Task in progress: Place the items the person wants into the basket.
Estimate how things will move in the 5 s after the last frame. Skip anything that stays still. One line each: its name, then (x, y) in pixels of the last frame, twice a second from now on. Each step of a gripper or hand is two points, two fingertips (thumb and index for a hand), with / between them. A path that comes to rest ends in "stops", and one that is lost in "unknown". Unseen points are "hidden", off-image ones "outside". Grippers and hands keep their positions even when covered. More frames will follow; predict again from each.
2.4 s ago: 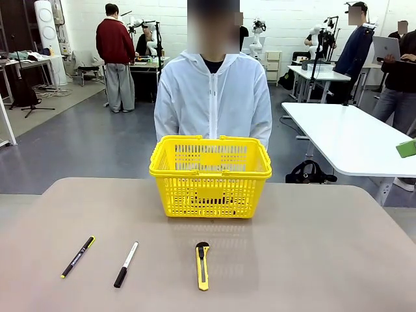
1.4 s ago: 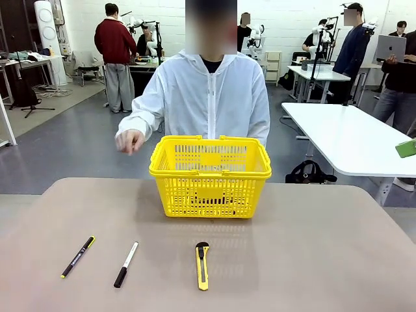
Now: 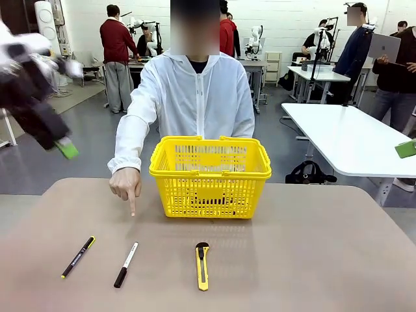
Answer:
white marker with black cap: (127, 265) (127, 265) (127, 265) (127, 265) (127, 265) (127, 265) (127, 265) (127, 265) (126, 265) (125, 249) (143, 195)
hand on the left: (138, 196)/(133, 216) (138, 196)/(134, 215) (140, 192)/(135, 212) (140, 189)/(135, 208) (140, 189)/(135, 208) (140, 189)/(135, 208) (141, 181)/(136, 198) outside outside outside outside
robot's left gripper: (70, 155)/(53, 150) (121, 214)/(91, 205) (122, 239)/(91, 229) (122, 238)/(92, 229) (124, 247)/(93, 237) (134, 267)/(104, 258) (136, 274)/(114, 268) (133, 274)/(119, 269) (130, 271)/(126, 269) (119, 255)/(115, 254) (105, 187)/(100, 185)

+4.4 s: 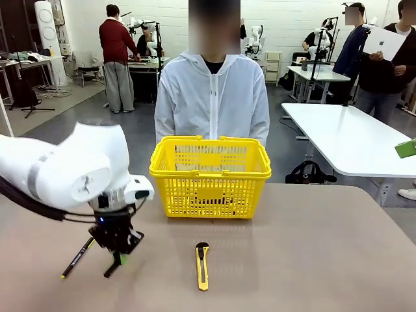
white marker with black cap: (121, 260) (140, 206) (158, 152) (175, 136) (185, 151) (193, 162) (194, 165) (198, 180) (204, 199) stops
robot's left gripper: (124, 264)/(120, 263) (103, 201)/(98, 199) (137, 143)/(134, 141) (179, 140)/(177, 138) (189, 162)/(188, 160) (190, 165)/(188, 163) (190, 166)/(188, 164) (192, 180)/(191, 178) (194, 181)/(191, 175) (196, 178)/(190, 167) (178, 136)/(168, 123)

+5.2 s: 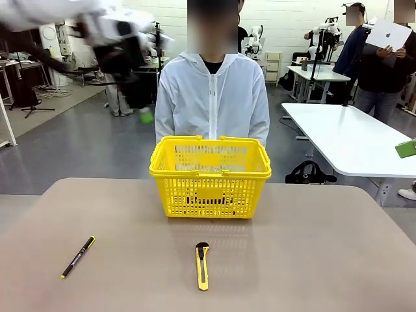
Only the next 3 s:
robot's left gripper: (153, 121)/(141, 109) (74, 148)/(66, 133) (63, 160)/(56, 143) (59, 153)/(53, 137) outside outside outside

